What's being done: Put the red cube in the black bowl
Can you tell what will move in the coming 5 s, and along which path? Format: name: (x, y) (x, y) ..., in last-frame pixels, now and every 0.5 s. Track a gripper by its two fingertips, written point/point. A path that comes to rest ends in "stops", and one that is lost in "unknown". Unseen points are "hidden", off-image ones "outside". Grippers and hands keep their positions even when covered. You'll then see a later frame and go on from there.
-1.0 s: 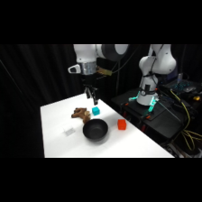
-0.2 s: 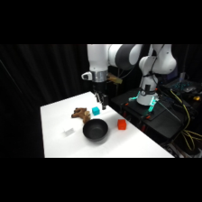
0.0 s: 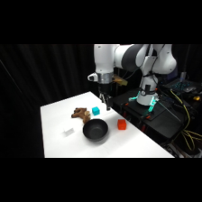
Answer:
red cube: (122, 124) (122, 124) (122, 124) (122, 124) (122, 124) (121, 124) (119, 120) (114, 114) (104, 112) (99, 117) (100, 127)
gripper: (103, 102)/(108, 110) (113, 105)/(117, 113) (115, 111)/(119, 119) (118, 117)/(121, 125) (121, 120)/(123, 127) (120, 121)/(121, 126) (118, 116)/(120, 121) (114, 110)/(116, 115) (103, 108)/(105, 113) (94, 110)/(96, 116) (91, 110)/(94, 119)

